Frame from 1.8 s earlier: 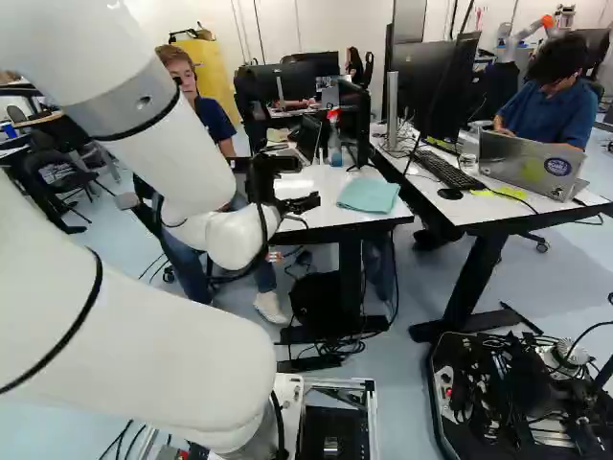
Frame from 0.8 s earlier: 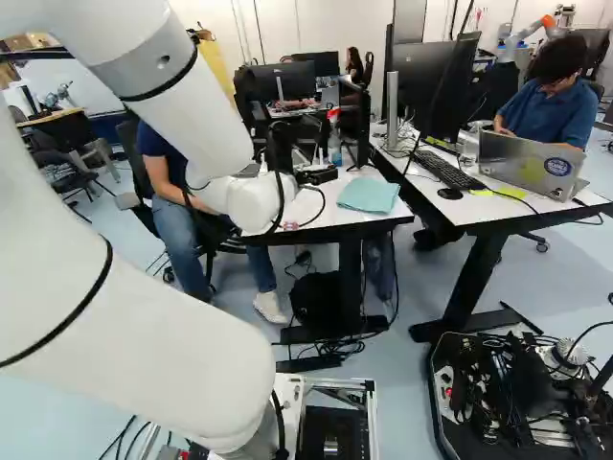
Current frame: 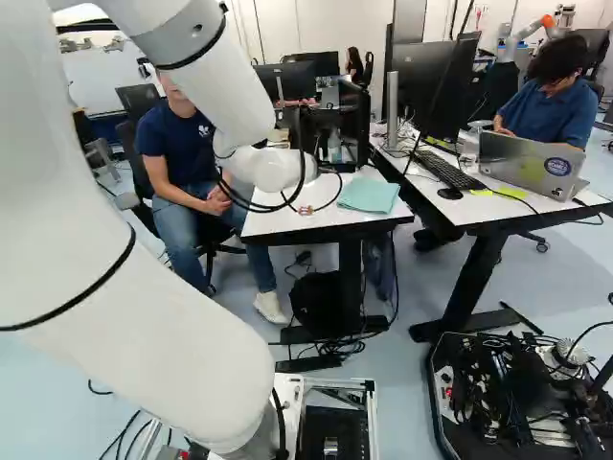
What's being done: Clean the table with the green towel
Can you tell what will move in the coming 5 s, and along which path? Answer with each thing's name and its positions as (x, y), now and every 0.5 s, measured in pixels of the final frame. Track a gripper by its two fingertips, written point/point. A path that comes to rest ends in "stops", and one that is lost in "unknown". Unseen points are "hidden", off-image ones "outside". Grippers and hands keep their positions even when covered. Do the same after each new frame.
robot's right gripper: (312, 166)/(352, 169) (323, 166)/(362, 169) (332, 167)/(371, 171) (340, 170)/(378, 174) (349, 171)/(387, 177) (352, 179)/(389, 184) (352, 188)/(387, 194) (352, 192)/(387, 198) stops

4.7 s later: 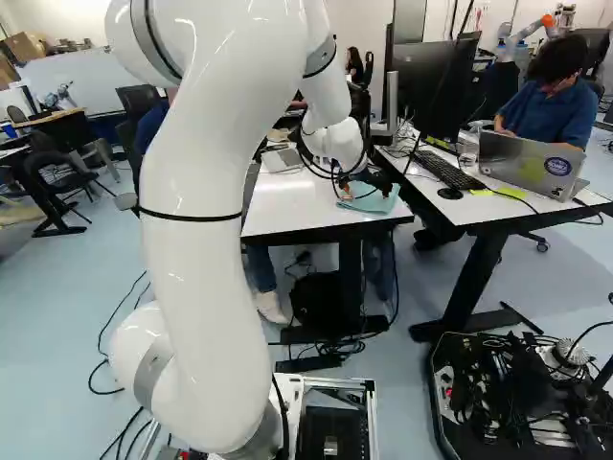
robot's right gripper: (352, 192)/(387, 198) (355, 193)/(384, 198) (356, 193)/(384, 198) (356, 189)/(384, 194) (356, 189)/(384, 194) (356, 191)/(384, 196) (360, 192)/(380, 196) (364, 193)/(376, 195) (368, 194)/(372, 195) stops

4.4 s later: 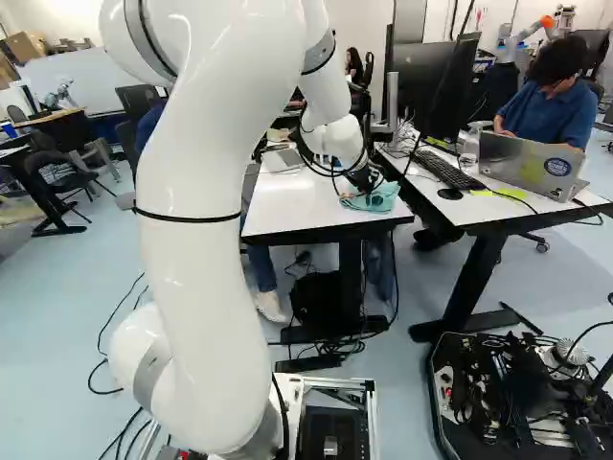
green towel: (370, 195) (370, 195) (370, 195) (369, 192) (368, 187) (367, 182) (358, 179) (344, 177) (331, 176) (317, 176) (306, 177)
robot's right gripper: (368, 196)/(371, 197) (368, 199)/(371, 199) (368, 196)/(371, 197) (369, 187)/(372, 188) (370, 178)/(373, 178) (371, 168)/(374, 168) (359, 165)/(362, 165) (345, 164)/(347, 164) (331, 163)/(333, 163) (317, 162)/(320, 162) (304, 162)/(307, 162)

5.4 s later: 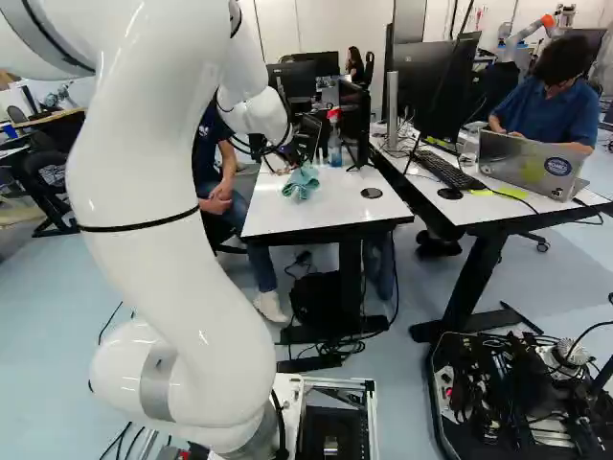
green towel: (302, 181) (301, 185) (295, 187) (292, 187) (295, 186) (297, 185) (298, 185) (295, 189) (298, 192) (301, 196) (303, 198)
robot's right gripper: (301, 166)/(304, 166) (301, 175)/(304, 175) (290, 184)/(293, 184) (287, 188)/(290, 188) (292, 187)/(294, 187) (299, 182)/(302, 182) (297, 183)/(300, 183) (292, 188)/(294, 188) (293, 195)/(295, 195) (296, 201)/(298, 201) (302, 196)/(305, 196)

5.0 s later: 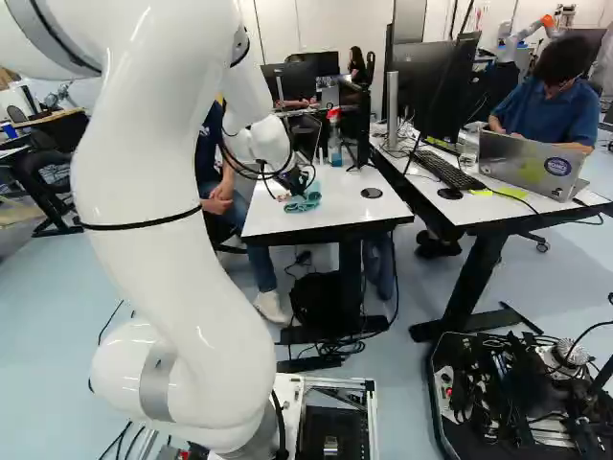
green towel: (303, 197) (301, 192) (299, 186) (297, 186) (297, 189) (298, 194) (297, 199) (295, 201) (293, 202) (290, 202) (280, 202)
robot's right gripper: (302, 195)/(305, 195) (300, 189)/(303, 189) (299, 183)/(301, 183) (293, 183)/(295, 183) (291, 189)/(294, 189) (293, 195)/(296, 195) (294, 196)/(297, 196) (292, 190)/(295, 189) (291, 187)/(294, 187) (291, 185)/(294, 185) (278, 184)/(281, 184)

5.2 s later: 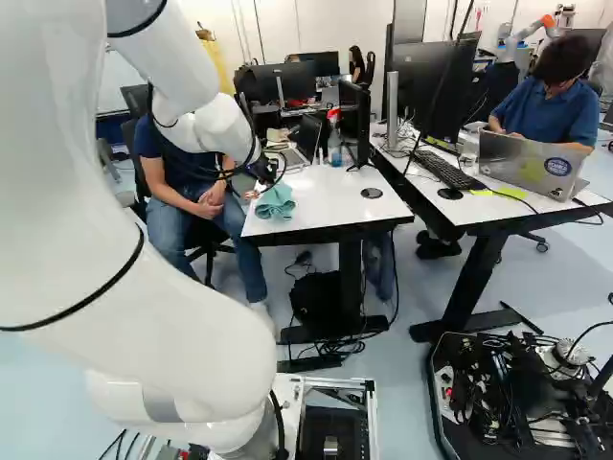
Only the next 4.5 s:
green towel: (275, 201) (261, 201) (252, 203) (247, 205) (246, 206) (248, 206) (255, 204) (265, 199) (276, 189) (278, 190)
robot's right gripper: (273, 184)/(276, 184) (259, 184)/(262, 184) (252, 187)/(255, 187) (250, 190)/(253, 190) (248, 191)/(251, 192) (249, 191)/(252, 192) (256, 191)/(259, 192) (268, 185)/(271, 186) (278, 173)/(281, 174) (279, 173)/(282, 174)

